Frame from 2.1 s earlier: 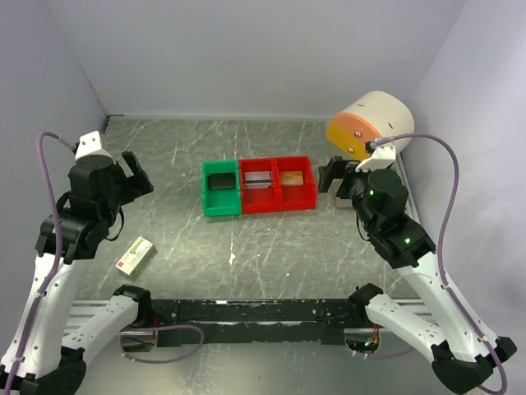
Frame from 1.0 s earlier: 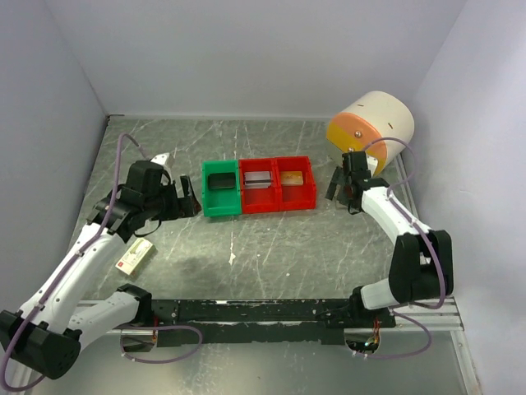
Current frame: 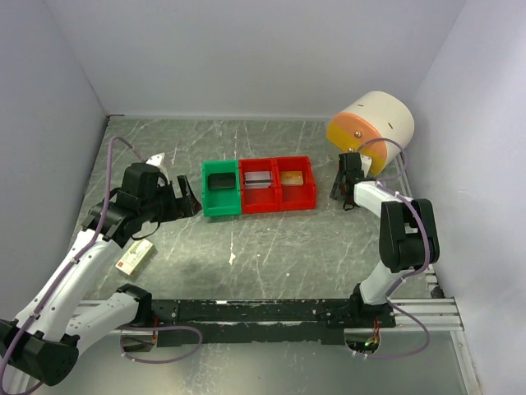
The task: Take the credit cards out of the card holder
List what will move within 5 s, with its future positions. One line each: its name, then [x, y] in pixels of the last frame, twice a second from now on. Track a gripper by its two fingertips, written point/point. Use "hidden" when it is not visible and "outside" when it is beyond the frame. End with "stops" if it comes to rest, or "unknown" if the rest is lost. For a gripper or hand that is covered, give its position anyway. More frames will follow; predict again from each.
grey card holder: [346, 196] [346, 196] [346, 196] [343, 214] [339, 227] [327, 229] [297, 244] [273, 258] [260, 262] stops
robot's left gripper: [176, 211]/[201, 206] [178, 213]/[203, 208] [176, 213]/[201, 208] [179, 213]/[204, 207] [195, 215]/[219, 212] [201, 222]/[224, 221] [208, 220]/[230, 219] [231, 246]/[253, 252] [240, 258]/[255, 265] stops
robot's right gripper: [338, 197]/[351, 201] [340, 195]/[355, 200] [339, 190]/[353, 195] [338, 208]/[347, 211] [337, 201]/[356, 209] [330, 219]/[342, 226] [308, 238]/[312, 240] [267, 258]/[270, 259] [257, 254]/[263, 255] stops

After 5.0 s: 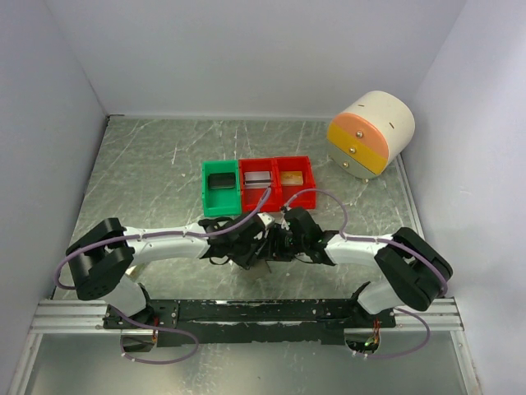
robot's left gripper: [243, 256]/[253, 264] [248, 262]/[250, 264] [247, 261]/[250, 263] [249, 264]/[251, 266] [251, 266]/[251, 266] [252, 277]/[252, 277] [248, 271]/[262, 279] [245, 272]/[256, 273] [236, 277]/[250, 276] [217, 276]/[237, 274] [226, 279]/[234, 278]

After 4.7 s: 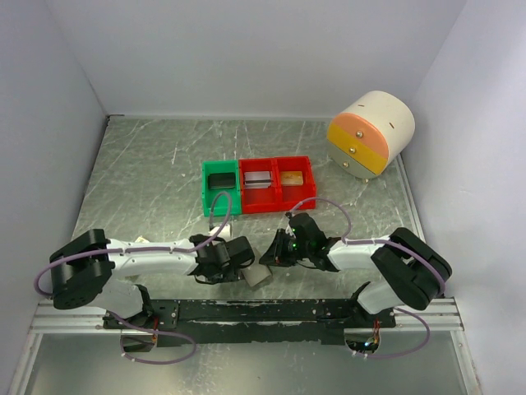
grey card holder: [254, 270] [254, 270] [254, 263] [254, 261] [272, 253] [261, 256] [251, 256] [243, 255] stops
robot's left gripper: [220, 279]/[235, 277] [232, 279]/[233, 279] [236, 266]/[236, 266] [246, 255]/[246, 255] [265, 251]/[265, 251] [240, 246]/[240, 246] [220, 256]/[220, 256] [216, 266]/[216, 266] stops
robot's right gripper: [261, 261]/[263, 262] [261, 261]/[263, 262] [259, 252]/[271, 254] [252, 250]/[267, 250] [283, 238]/[302, 244] [281, 233]/[297, 242] [264, 242]/[275, 248] [255, 258]/[266, 263] [251, 250]/[263, 255] [250, 251]/[264, 257] [247, 250]/[261, 255]

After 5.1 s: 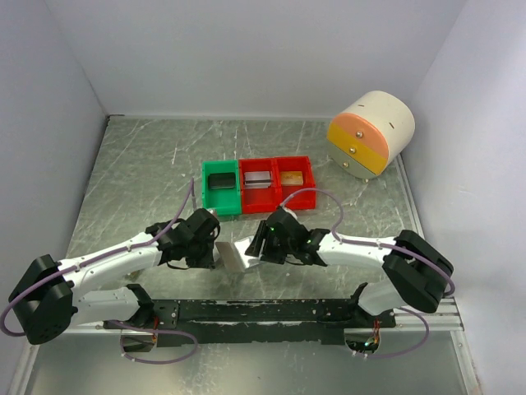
grey card holder: [241, 255] [241, 256] [238, 257] [237, 258] [237, 257] [237, 257] [241, 255] [247, 252] [253, 250] [258, 249] [260, 250]
robot's left gripper: [213, 266]/[213, 266] [213, 266]/[213, 266] [210, 268]/[210, 268] [209, 270]/[210, 270] [197, 267]/[217, 263] [198, 266]/[219, 262] [211, 263]/[213, 263] [218, 259]/[218, 259] [230, 256]/[230, 256] [240, 261]/[240, 261] [233, 254]/[233, 254]
robot's right gripper: [246, 252]/[260, 257] [242, 250]/[254, 255] [226, 254]/[236, 258] [217, 256]/[229, 261] [224, 265]/[231, 268] [228, 267]/[233, 269] [234, 234]/[245, 236] [257, 247]/[268, 248] [263, 250]/[273, 252] [271, 247]/[280, 249] [268, 241]/[279, 243]

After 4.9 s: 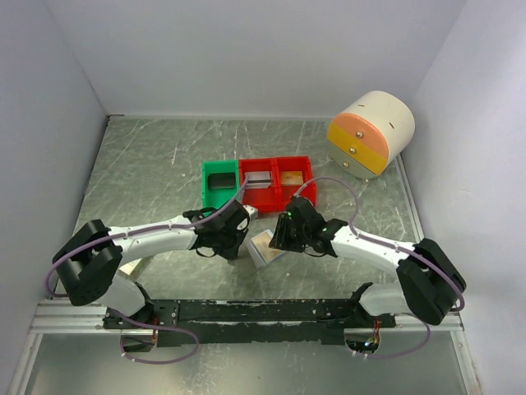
grey card holder: [261, 249] [259, 252] [254, 262] stops
robot's left gripper: [236, 256]/[236, 256] [228, 250]/[232, 251] [225, 260]/[231, 261] [226, 260]/[231, 261] [227, 260]/[231, 261] [227, 260]/[231, 261] [227, 261]/[230, 261] [227, 260]/[230, 261] [227, 258]/[231, 259] [214, 252]/[225, 253] [230, 240]/[243, 242]
robot's right gripper: [270, 245]/[280, 247] [266, 239]/[278, 241] [265, 253]/[275, 256] [264, 252]/[274, 254] [262, 259]/[271, 261] [259, 259]/[268, 261] [256, 256]/[263, 258] [250, 255]/[256, 258] [241, 259]/[248, 262] [241, 246]/[249, 249] [253, 255]/[258, 257]

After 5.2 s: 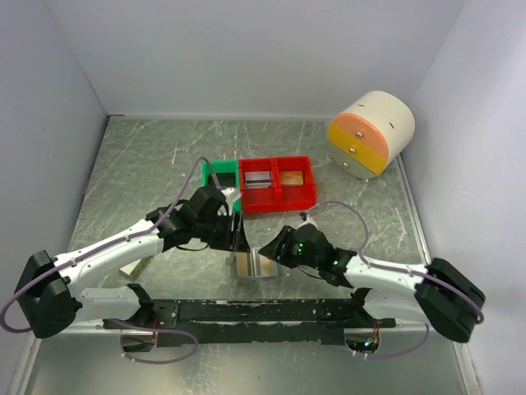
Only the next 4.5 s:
robot's left gripper: [236, 248]/[250, 250] [239, 261]/[252, 263] [231, 273]/[235, 273] [230, 272]/[234, 272] [230, 271]/[234, 272] [230, 265]/[239, 265] [237, 265]/[239, 265] stops
robot's right gripper: [260, 251]/[268, 255] [273, 236]/[286, 246] [253, 251]/[260, 255] [244, 257]/[250, 259] [247, 263]/[254, 265] [250, 262]/[255, 265] [252, 263]/[256, 265] [253, 264]/[256, 266] stops

